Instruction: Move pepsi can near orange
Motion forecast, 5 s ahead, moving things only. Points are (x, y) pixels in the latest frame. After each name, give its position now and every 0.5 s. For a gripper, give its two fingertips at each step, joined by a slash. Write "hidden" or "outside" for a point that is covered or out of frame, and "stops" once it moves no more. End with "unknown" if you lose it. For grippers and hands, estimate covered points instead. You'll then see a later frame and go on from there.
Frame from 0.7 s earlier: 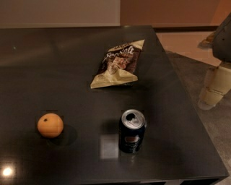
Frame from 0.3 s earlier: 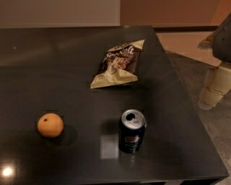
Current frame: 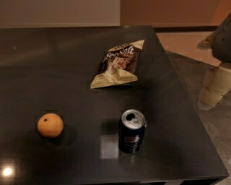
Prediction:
blue Pepsi can: (132, 131) (132, 131) (132, 131) (132, 131) (132, 131) (132, 131) (132, 132) (131, 134) (124, 131) (112, 126) (97, 121)
robot gripper: (198, 46)/(202, 108) (176, 55)/(187, 117) (158, 63)/(174, 127) (144, 75)/(166, 142) (134, 85)/(160, 154) (127, 93)/(153, 161) (122, 101)/(144, 161) (120, 113)/(133, 151) (112, 113)/(122, 143) (100, 107)/(109, 138) (85, 102)/(93, 134)

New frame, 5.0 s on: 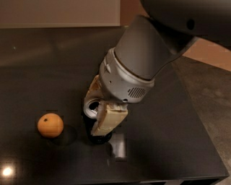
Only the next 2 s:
blue Pepsi can: (97, 121) (86, 122) (80, 124) (77, 126) (74, 128)
robot gripper: (85, 102)/(93, 134) (74, 103)/(81, 134) (68, 105)/(75, 135) (66, 108)/(72, 137) (63, 110)/(69, 138)

